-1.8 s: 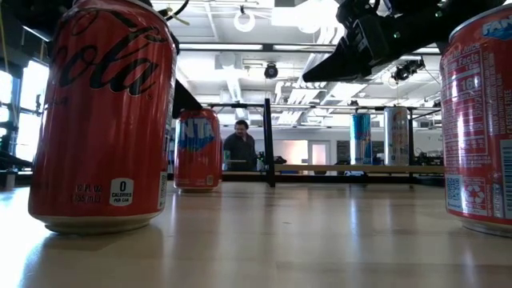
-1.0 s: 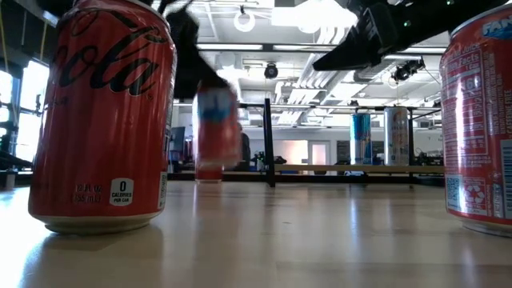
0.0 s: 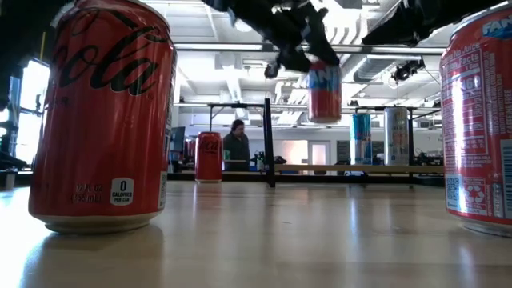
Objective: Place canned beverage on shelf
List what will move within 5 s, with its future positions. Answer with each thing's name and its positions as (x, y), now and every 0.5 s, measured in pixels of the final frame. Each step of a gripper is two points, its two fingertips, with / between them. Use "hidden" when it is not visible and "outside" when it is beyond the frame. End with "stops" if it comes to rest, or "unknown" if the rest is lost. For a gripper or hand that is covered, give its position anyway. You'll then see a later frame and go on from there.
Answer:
red Fanta can: (324, 91) (342, 126) (330, 134) (333, 137) (333, 137) (333, 137) (333, 137) (331, 138) stops
robot's left gripper: (322, 61)/(336, 51) (335, 97)/(351, 89) (326, 103)/(344, 96) (325, 96)/(344, 90) (313, 63)/(321, 60) (250, 22)/(251, 19) (210, 43)/(211, 42) (210, 43)/(211, 42) (210, 45)/(211, 44) stops
robot's right gripper: (363, 42)/(363, 42) (364, 45)/(364, 45) (364, 46)/(364, 46) (366, 50)/(366, 50) (363, 83)/(363, 83) (344, 108)/(344, 108) (334, 125)/(334, 125) (338, 126)/(338, 126) (337, 120)/(337, 120) (334, 122)/(334, 122) (321, 139)/(321, 139)

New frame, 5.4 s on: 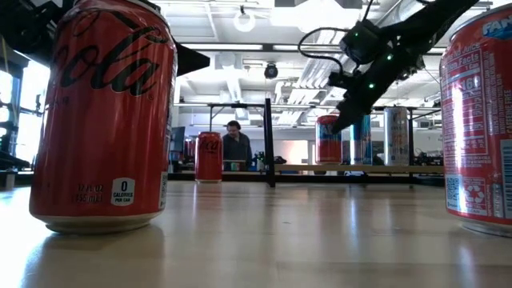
robot's left gripper: (210, 49)/(210, 48) (210, 49)/(210, 48) (210, 47)/(210, 46) (210, 54)/(210, 52) (206, 74)/(206, 73) (206, 72)/(206, 71) (205, 67)/(205, 66) (205, 68)/(204, 67) (205, 68)/(204, 67) (203, 75)/(203, 74) (202, 77)/(202, 76)
robot's right gripper: (332, 132)/(332, 132) (332, 141)/(332, 141) (332, 130)/(332, 130) (305, 105)/(305, 105) (302, 89)/(302, 89) (300, 80)/(300, 80) (297, 72)/(297, 72) (312, 48)/(310, 55) (374, 15)/(359, 38) outside/(413, 29) (482, 21)/(441, 51)

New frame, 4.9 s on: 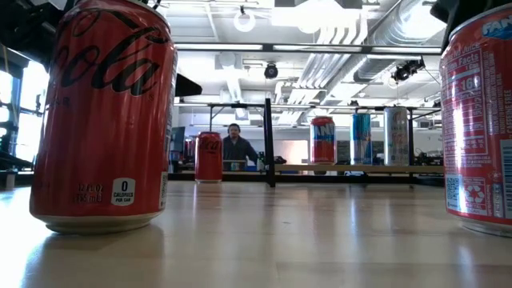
red Coca-Cola can: (209, 158) (209, 158) (209, 158) (209, 158) (209, 158) (209, 158) (208, 157) (201, 155) (198, 142) (211, 113) (254, 98)
robot's left gripper: (202, 76)/(202, 76) (203, 86)/(203, 86) (211, 88)/(211, 88) (198, 97)/(198, 97) (206, 110)/(210, 109) (203, 122)/(215, 120) (204, 128)/(216, 128) (204, 130)/(212, 128) (193, 112)/(198, 109) (206, 80)/(208, 71) (250, 51)/(256, 37)
robot's right gripper: (484, 24)/(444, 54) (395, 54)/(382, 62) (324, 63)/(323, 63) (325, 104)/(325, 104) (344, 40)/(344, 40) (343, 48)/(343, 48) (342, 48)/(342, 48) stops

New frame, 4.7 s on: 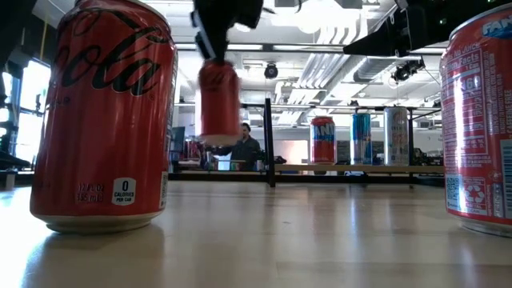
red Coca-Cola can: (219, 103) (278, 94) (293, 105) (300, 113) (294, 134) (289, 135) stops
robot's left gripper: (218, 67)/(221, 55) (268, 60)/(273, 47) (288, 69)/(292, 60) (283, 83)/(289, 78) (283, 104)/(290, 100) (285, 102)/(293, 98) (295, 56)/(299, 54) (263, 41)/(263, 41) (200, 41)/(200, 41) (195, 41)/(195, 41) (195, 41)/(195, 41)
robot's right gripper: (343, 51)/(343, 51) (343, 52)/(343, 52) (344, 55)/(344, 55) (344, 55)/(344, 55) (344, 57)/(344, 57) (345, 58)/(345, 58) (344, 59)/(344, 59) (303, 83)/(303, 83) (263, 113)/(263, 113) (268, 110)/(268, 110) (278, 106)/(278, 106)

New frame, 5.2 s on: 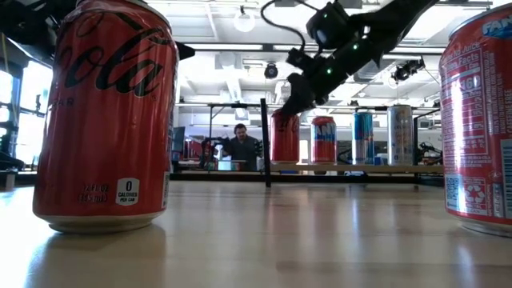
robot's left gripper: (195, 41)/(195, 41) (195, 41)/(195, 41) (195, 41)/(195, 41) (195, 41)/(195, 41) (195, 48)/(195, 48) (195, 48)/(195, 48) (195, 54)/(195, 54) (197, 48)/(197, 48) (137, 21)/(137, 21) outside outside
robot's right gripper: (279, 117)/(279, 117) (284, 121)/(284, 121) (288, 121)/(288, 121) (285, 118)/(285, 118) (294, 116)/(294, 116) (297, 125)/(297, 125) (292, 98)/(292, 98) (294, 78)/(294, 78) (300, 72)/(300, 72) (302, 78)/(302, 78) (304, 86)/(304, 86)

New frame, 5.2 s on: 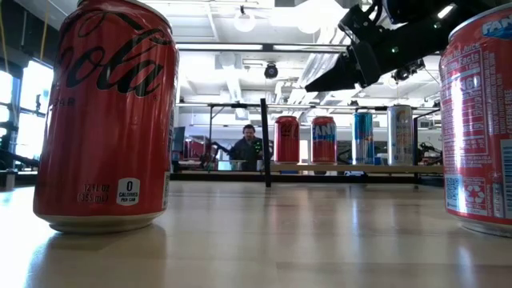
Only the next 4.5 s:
slim white Celsius can: hidden hidden hidden hidden hidden hidden hidden (226, 132) (231, 141) (232, 141)
robot's left gripper: outside outside outside outside outside (47, 8)/outside (187, 61)/(187, 53) (230, 85)/(224, 79) (240, 90)/(228, 87) (242, 91)/(228, 89)
robot's right gripper: (305, 89)/(305, 89) (306, 90)/(306, 90) (306, 90)/(306, 90) (306, 90)/(306, 90) (306, 90)/(306, 90) (307, 93)/(307, 93) (310, 97)/(310, 97) (315, 101)/(315, 101) stops

